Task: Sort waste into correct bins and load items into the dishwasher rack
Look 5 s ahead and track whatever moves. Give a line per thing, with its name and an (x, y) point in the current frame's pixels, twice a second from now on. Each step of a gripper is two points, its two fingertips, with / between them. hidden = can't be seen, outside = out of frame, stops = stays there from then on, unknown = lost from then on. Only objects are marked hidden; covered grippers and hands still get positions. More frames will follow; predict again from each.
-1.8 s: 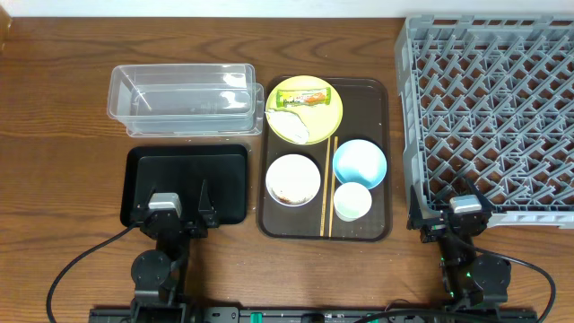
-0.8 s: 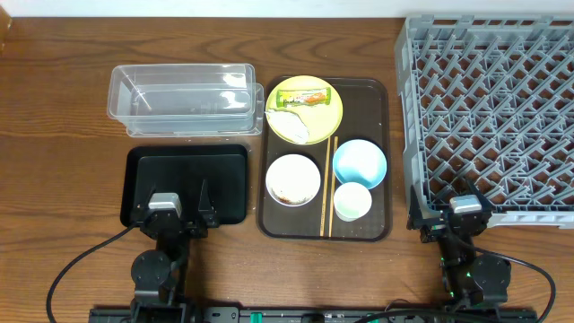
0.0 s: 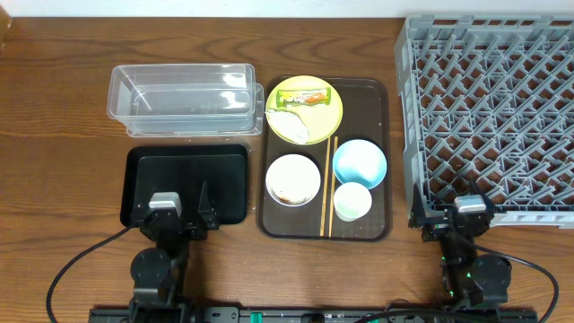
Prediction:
robot's left gripper: (158, 189)/(204, 185) (160, 188)/(206, 184) (170, 177)/(217, 173) (184, 120)/(228, 114) (238, 88)/(281, 89) (258, 112)/(297, 116) (262, 118)/(298, 123) (256, 98)/(296, 104) (280, 111)/(318, 120) (284, 130)/(315, 138) (295, 127)/(303, 129)
robot's right gripper: (416, 185)/(467, 180) (434, 177)/(488, 178) (427, 161)/(478, 161) (422, 161)/(472, 161) stops

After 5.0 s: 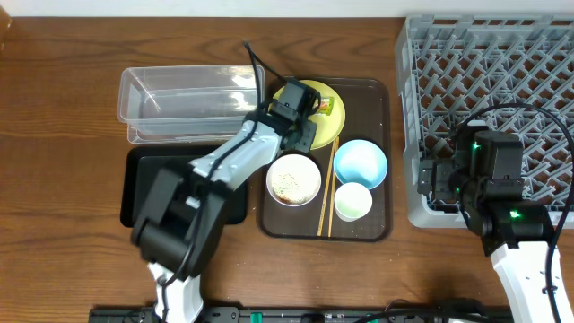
green and orange snack wrapper: (306, 104) (306, 104) (306, 104) hidden hidden hidden (306, 104) (310, 106) (310, 101) (307, 92) (277, 93)
robot's left gripper: (295, 127)/(303, 129) (228, 82)/(251, 82) (245, 83)/(276, 78) (287, 105)/(316, 95) (305, 115)/(330, 98) (303, 116)/(323, 97) (304, 116)/(318, 102) (307, 116)/(311, 111) (307, 116)/(308, 116) (292, 101)/(293, 101) (213, 79)/(214, 79)

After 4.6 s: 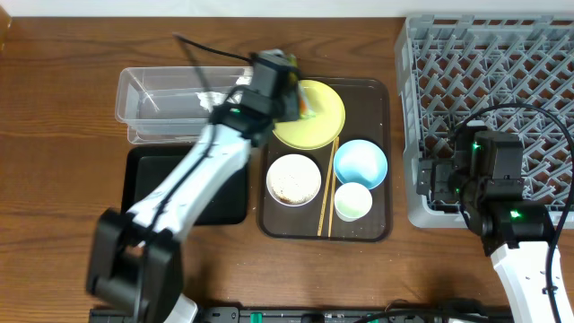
green and orange snack wrapper: (299, 88) (272, 94) (245, 100) (219, 106) stops
white bowl: (293, 179) (293, 179) (293, 179) (293, 179) (293, 179) (293, 179) (293, 179) (291, 179) (281, 176) (221, 154) (211, 158)
leftover rice: (291, 185) (291, 185) (291, 185) (291, 185) (291, 185) (291, 185) (291, 185) hidden hidden (219, 161) (203, 173)
robot's left gripper: (278, 95)/(279, 95) (202, 81)/(207, 79) (187, 114)/(222, 95) (243, 150)/(278, 148) (286, 171)/(317, 180) (298, 182)/(322, 191) (307, 184)/(318, 188) (313, 192)/(314, 192) (304, 188)/(305, 188) (245, 152)/(246, 152) (215, 161)/(215, 161)

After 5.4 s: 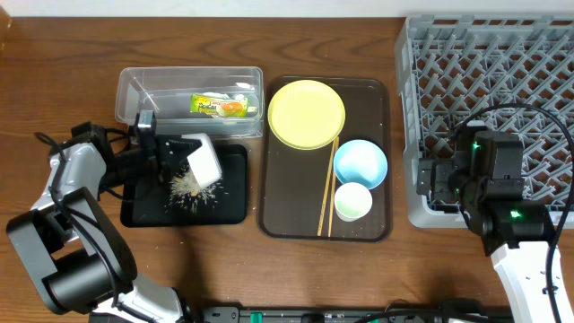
white bowl: (203, 161) (206, 161) (206, 162) (203, 155) (204, 152) (237, 159) (275, 167) (297, 176) (306, 177) stops
pale green cup: (352, 201) (352, 201) (352, 201) (352, 201) (352, 201) (352, 201) (352, 201) (352, 201) (351, 200) (346, 195) (340, 190)
robot's left gripper: (200, 144)/(200, 144) (199, 140)/(199, 139) (199, 140)/(198, 139) (196, 135)/(196, 134) (199, 137)/(199, 136) (250, 153)/(250, 153) (303, 175)/(304, 176) (312, 179)/(321, 182) (314, 169)/(328, 175) (332, 200)/(342, 206) (326, 183)/(327, 183)
robot's right gripper: (420, 163)/(469, 162) (420, 163)/(469, 162) (420, 164)/(469, 163) (420, 164)/(469, 163) (420, 164)/(469, 163) (420, 164)/(469, 163) (420, 164)/(469, 162) (420, 163)/(469, 162) (420, 163)/(469, 162) (420, 164)/(469, 162) (419, 152)/(469, 151)

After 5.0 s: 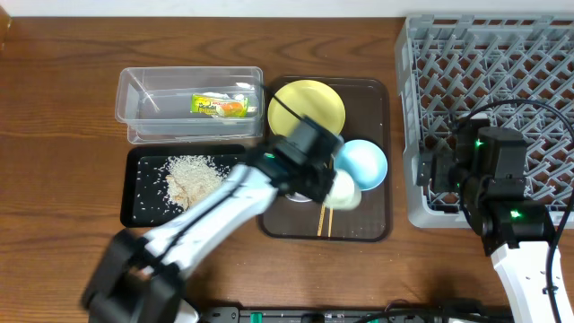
pale green cup: (340, 190) (328, 123) (340, 121) (351, 132) (354, 133) (358, 127) (393, 126) (458, 139) (476, 156) (468, 168) (464, 170)
robot's left gripper: (326, 183)/(327, 183) (306, 97)/(307, 96) (336, 133)/(336, 132) (343, 140)/(343, 139) (344, 142)/(345, 140) (338, 140)/(342, 136) (262, 143)/(276, 140) (214, 134)/(235, 130) (213, 137)/(234, 133) (213, 137)/(234, 133) (199, 159)/(222, 154)
robot's right gripper: (419, 152)/(469, 151) (366, 155)/(397, 135) (352, 153)/(361, 122) (354, 153)/(358, 118) (352, 148)/(354, 126) (350, 142)/(356, 124) (389, 134)/(406, 128) (460, 138)/(488, 142) (473, 159)/(499, 165) (448, 158)/(491, 171) (433, 113)/(476, 118)

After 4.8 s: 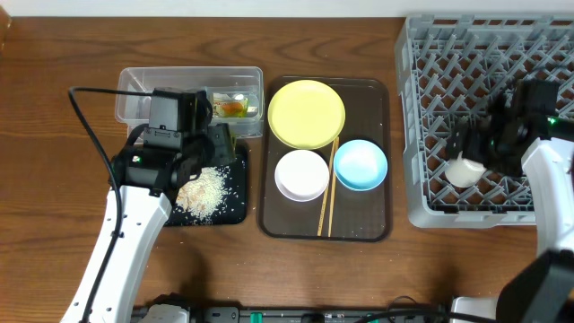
light blue bowl: (360, 165) (360, 165) (360, 165) (359, 163) (376, 129) (422, 55) (456, 37) (461, 40) (450, 47) (444, 48) hidden
robot's left gripper: (210, 144)/(232, 139) (189, 169)/(213, 164) stops
robot's right gripper: (447, 145)/(491, 159) (379, 125)/(410, 117) (362, 148)/(384, 142) (376, 156)/(383, 154) (388, 141)/(388, 141) (464, 49)/(464, 49) (510, 3)/(510, 3) (483, 28)/(483, 28) (472, 34)/(472, 34) (436, 68)/(454, 64) (398, 82)/(435, 71)

